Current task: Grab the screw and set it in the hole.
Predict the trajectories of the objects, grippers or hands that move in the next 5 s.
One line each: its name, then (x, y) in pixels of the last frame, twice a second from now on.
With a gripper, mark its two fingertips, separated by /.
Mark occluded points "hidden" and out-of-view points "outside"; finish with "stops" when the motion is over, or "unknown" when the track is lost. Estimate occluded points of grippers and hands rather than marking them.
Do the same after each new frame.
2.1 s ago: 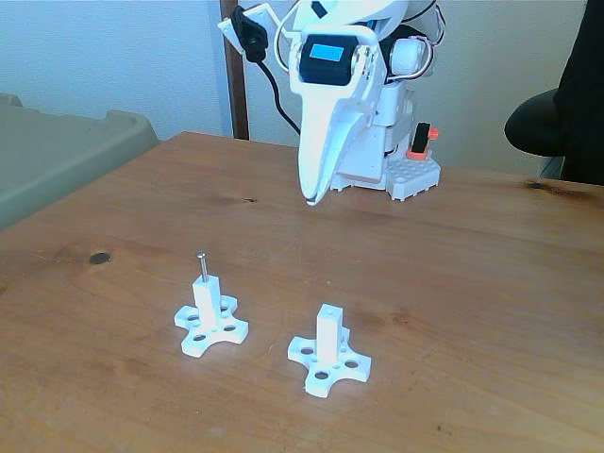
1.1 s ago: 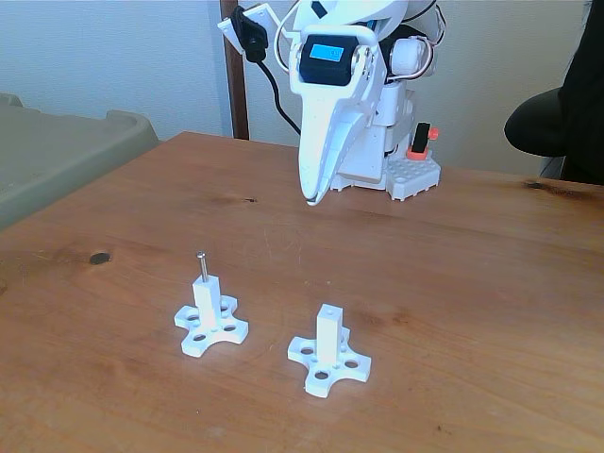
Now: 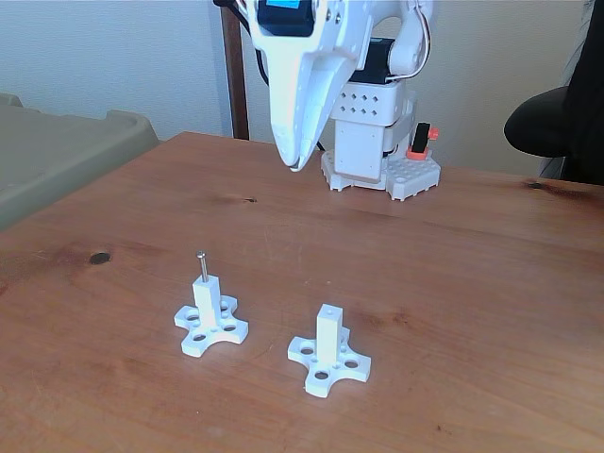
gripper: (291, 166)/(291, 166) (262, 166)/(262, 166) (226, 196)/(220, 198) (230, 212)/(215, 216) (222, 228)/(206, 233) (212, 235)/(192, 241) (202, 241)/(182, 248) (206, 248)/(185, 256) (210, 252)/(190, 260) (207, 260)/(187, 269) (207, 261)/(187, 269)

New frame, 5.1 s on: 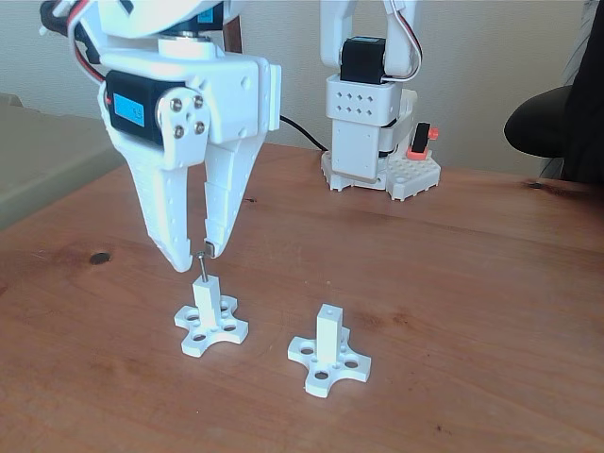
silver screw: (203, 267) (203, 267) (203, 267) (203, 267) (203, 267) (204, 267) (204, 267) (205, 267) (203, 264) (217, 263) (256, 271)
gripper: (207, 261)/(187, 269) (207, 260)/(188, 268) (208, 266)/(193, 273) (207, 266)/(193, 272) (210, 271)/(197, 278) (209, 272)/(200, 276) (206, 273)/(202, 275) (204, 273)/(201, 275) (199, 269)/(197, 270) (209, 259)/(206, 260) (259, 265)/(257, 266)

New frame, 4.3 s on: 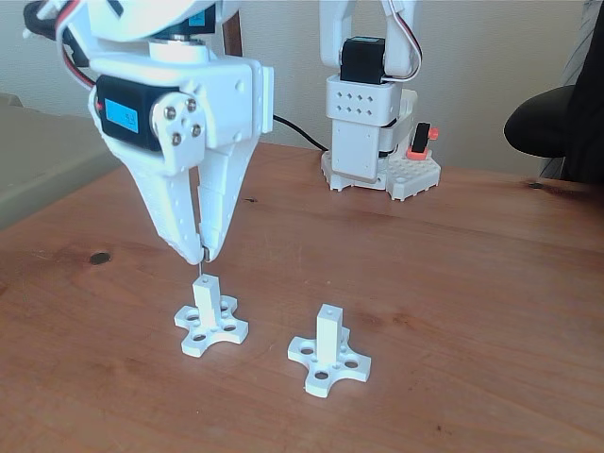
silver screw: (201, 260) (240, 267) (279, 275) (318, 283) (330, 289) (331, 291) (331, 292) (331, 297) stops
gripper: (201, 263)/(199, 264) (234, 263)/(231, 264) (289, 271)/(287, 273) (324, 283)/(323, 284) (339, 287)/(338, 289) (339, 291)/(338, 293) (339, 291)/(338, 293) (338, 302)/(337, 304) (338, 304)/(336, 306) (339, 300)/(337, 302) (339, 299)/(338, 301)

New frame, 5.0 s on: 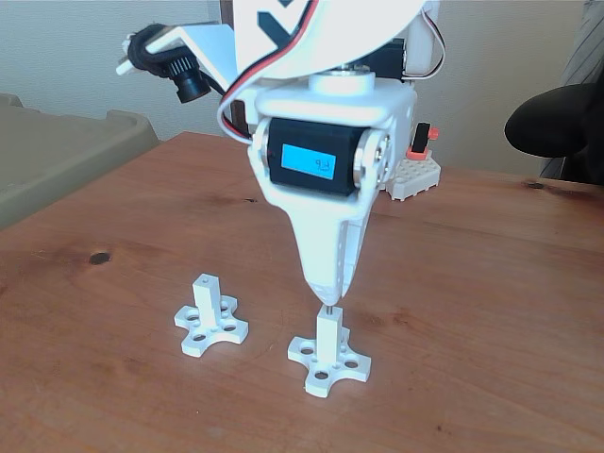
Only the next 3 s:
gripper: (339, 299)/(338, 301) (340, 296)/(338, 298) (340, 305)/(338, 306) (342, 299)/(327, 326) (346, 275)/(304, 348) (338, 177)/(260, 222) (322, 121)/(272, 109)

